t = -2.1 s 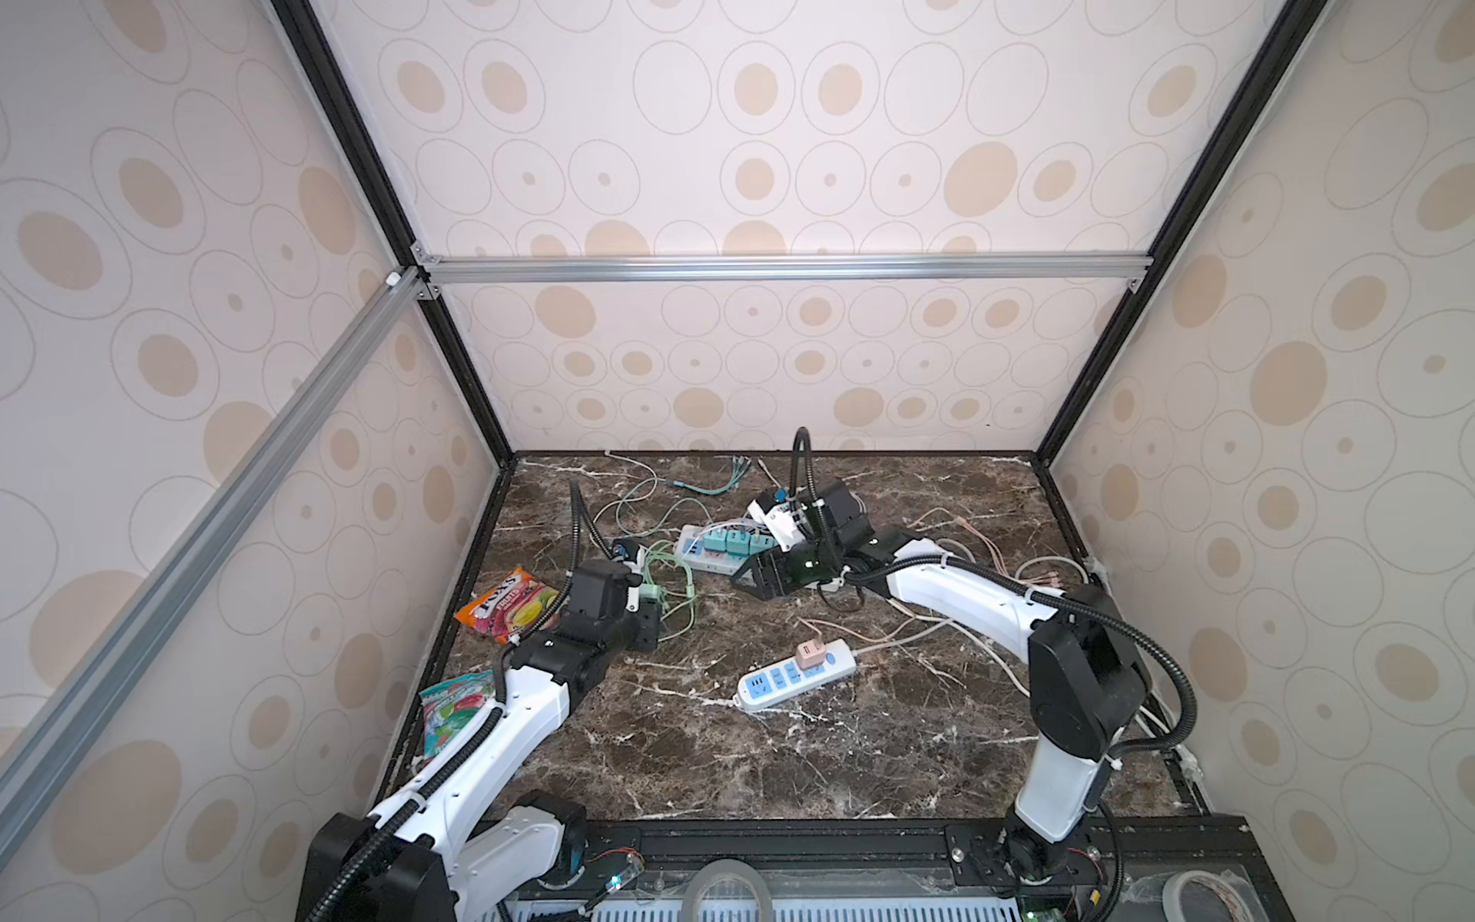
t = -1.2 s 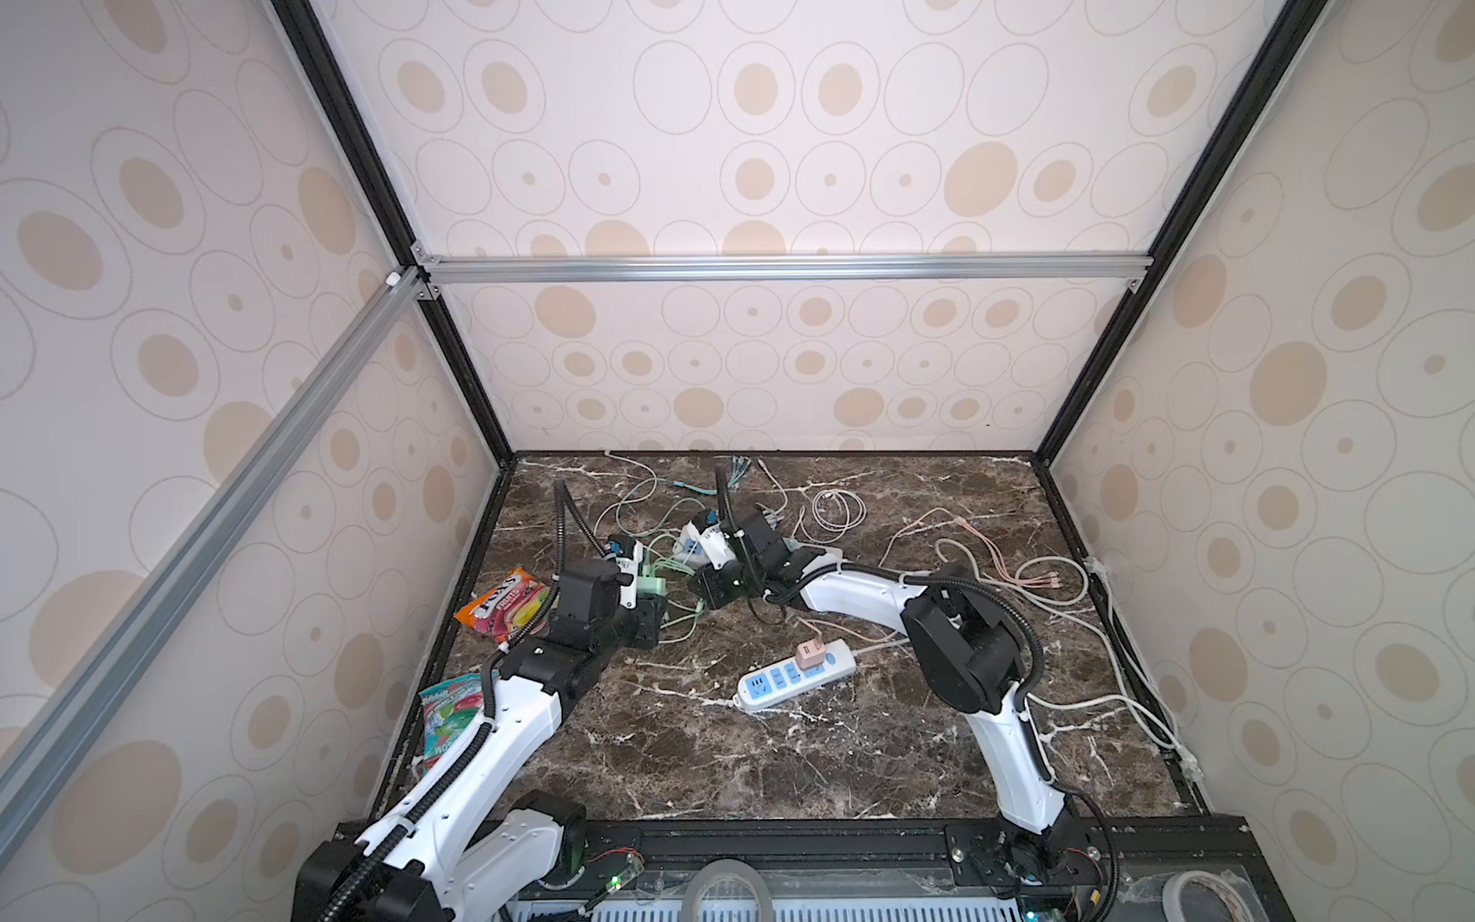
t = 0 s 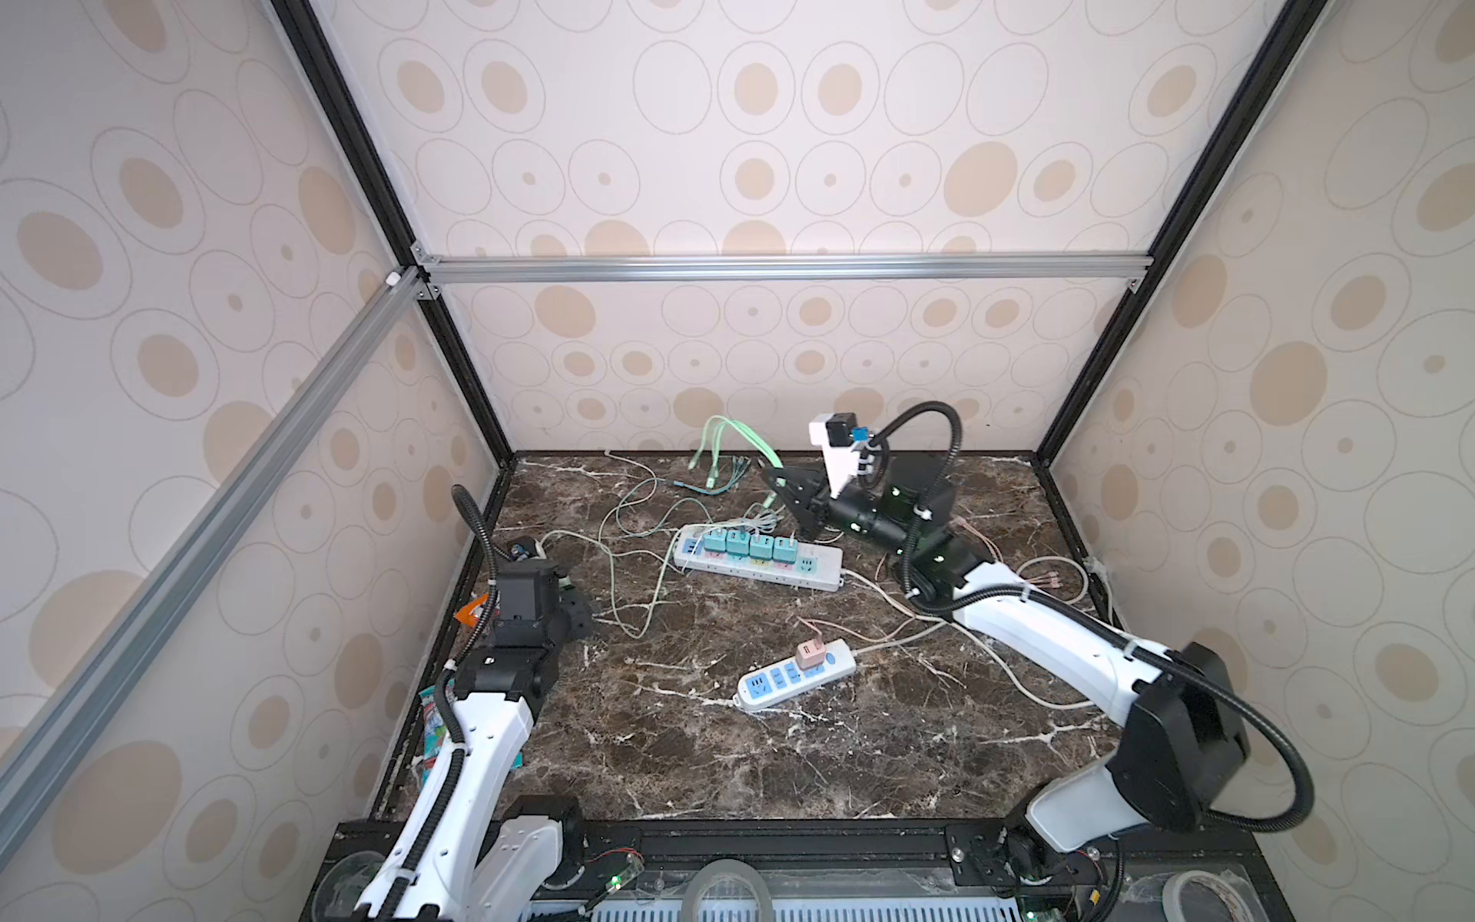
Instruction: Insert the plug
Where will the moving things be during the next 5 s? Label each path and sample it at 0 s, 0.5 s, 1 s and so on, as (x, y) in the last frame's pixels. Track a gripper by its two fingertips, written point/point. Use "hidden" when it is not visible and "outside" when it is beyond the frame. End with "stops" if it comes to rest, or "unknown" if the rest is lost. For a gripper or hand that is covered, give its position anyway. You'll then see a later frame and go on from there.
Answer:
light green plug: hidden hidden hidden (675, 590) (712, 597) (731, 597) (742, 612) (753, 630) (762, 649) (753, 663) (751, 666)
light green cable: (724, 452) (625, 509) (622, 537) (632, 531) (636, 534) (638, 537) (640, 539) stops
left gripper: (569, 604)/(583, 618) (561, 608)/(575, 621) (587, 600)/(602, 614) (655, 586)/(671, 604) (703, 591)/(718, 609) (720, 592)/(733, 611) (698, 594)/(716, 615) (670, 597)/(693, 620) (641, 598)/(669, 625) (618, 580)/(640, 629) (613, 576)/(636, 629)
right gripper: (763, 468)/(767, 477) (652, 498)/(658, 510) (653, 546)/(668, 561) (718, 564)/(743, 576) (723, 582)/(744, 590) (727, 589)/(742, 600) (737, 606)/(752, 616) (748, 625)/(763, 633) (758, 644)/(774, 651) (748, 657)/(767, 666) (747, 659)/(765, 668)

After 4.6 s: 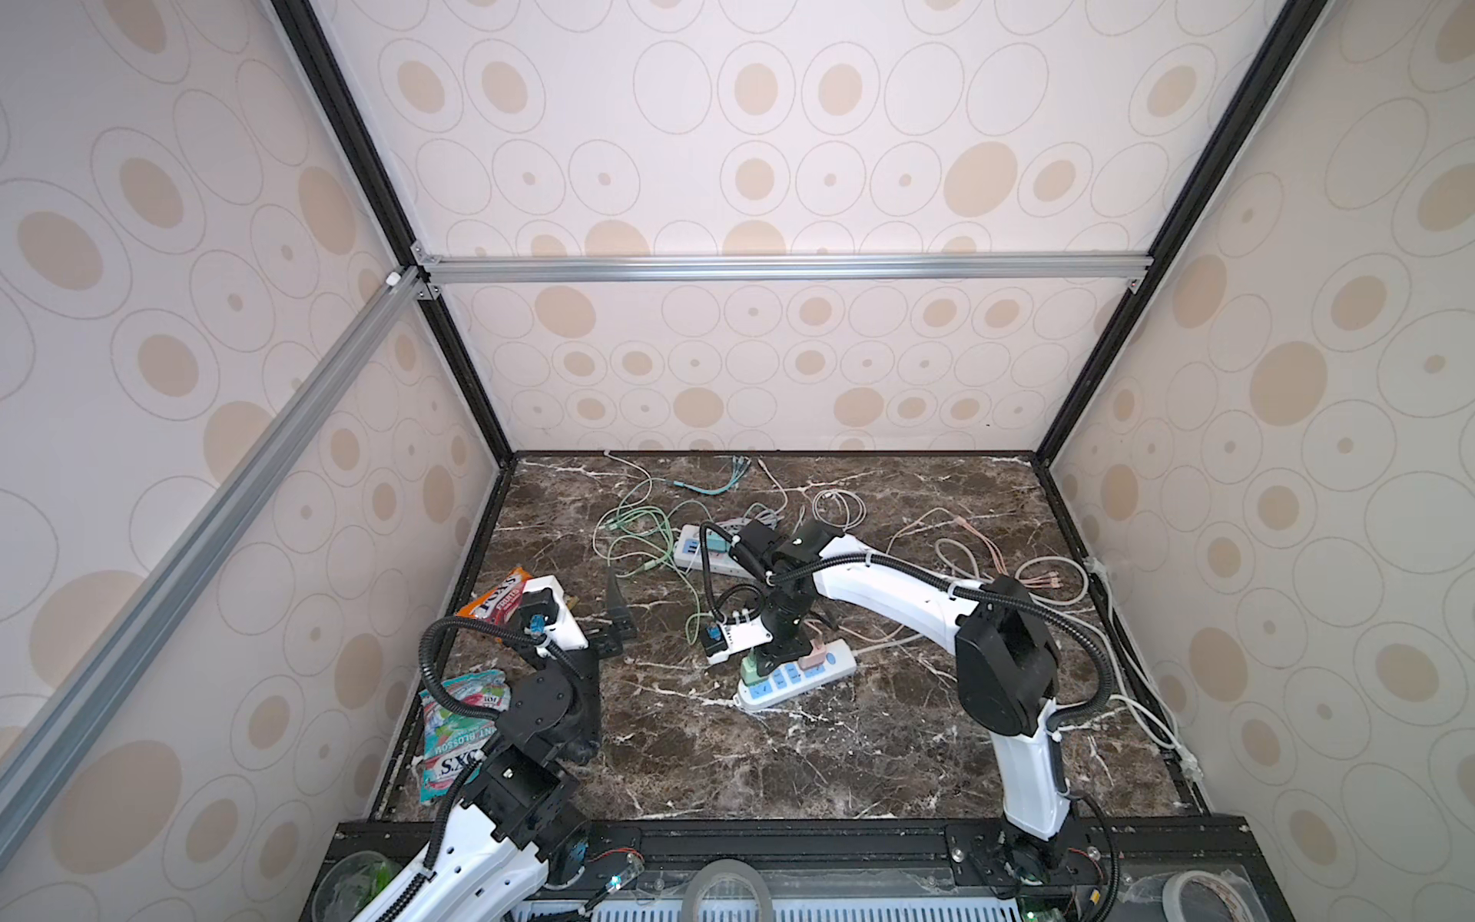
light green plug: (751, 666) (751, 666) (755, 664) (756, 668) hidden hidden hidden (767, 618) stops
small white power strip: (795, 675) (797, 675) (797, 675) (797, 675) (803, 667) (814, 644) (811, 633) stops
pink plug: (809, 655) (811, 655) (811, 655) (811, 652) (817, 645) (830, 625) (827, 615) stops
left gripper: (613, 576)/(634, 629) (613, 576)/(636, 629) (615, 576)/(636, 631) (616, 576)/(639, 632) (620, 577)/(642, 632) (626, 579)/(646, 632) (628, 579)/(648, 632) (629, 579)/(650, 632) (627, 583)/(648, 627) (595, 594)/(618, 616) (578, 599)/(602, 609)
right gripper: (747, 659)/(765, 668) (747, 659)/(765, 668) (751, 657)/(769, 667) (753, 665)/(771, 674) (760, 662)/(780, 669) (767, 637)/(790, 641) (769, 631)/(794, 637) (772, 633)/(799, 642) (810, 632)/(838, 638) (904, 578)/(914, 598) (959, 600)/(961, 621)

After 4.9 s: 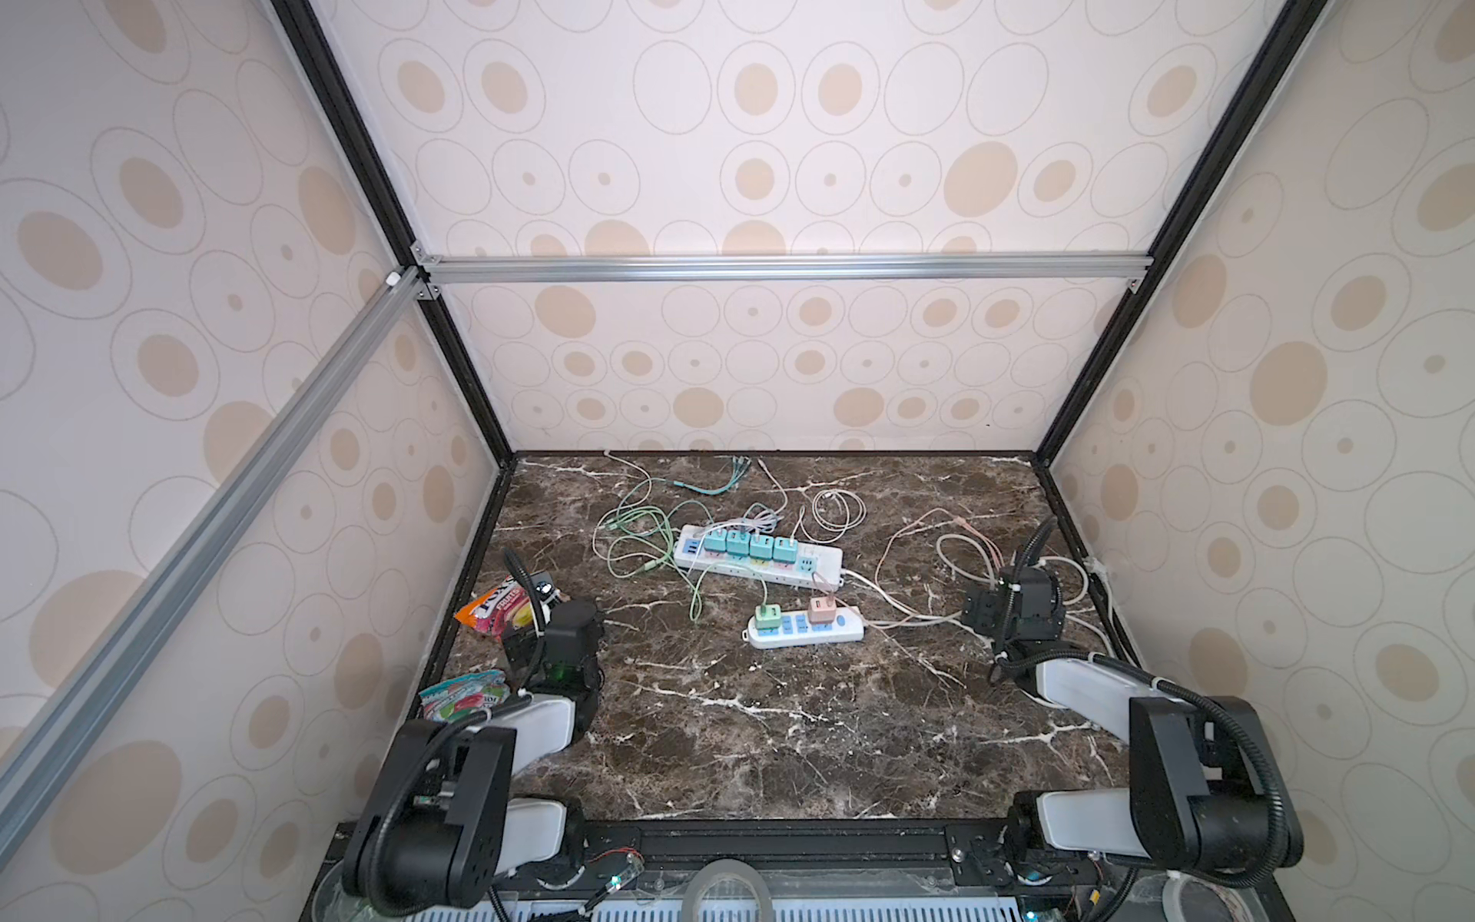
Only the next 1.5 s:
left gripper: (576, 599)/(599, 611) (586, 595)/(615, 603) (584, 582)/(614, 587) (583, 579)/(613, 583)
right gripper: (963, 602)/(966, 622) (944, 596)/(945, 617) (937, 591)/(935, 612) (932, 594)/(929, 615)

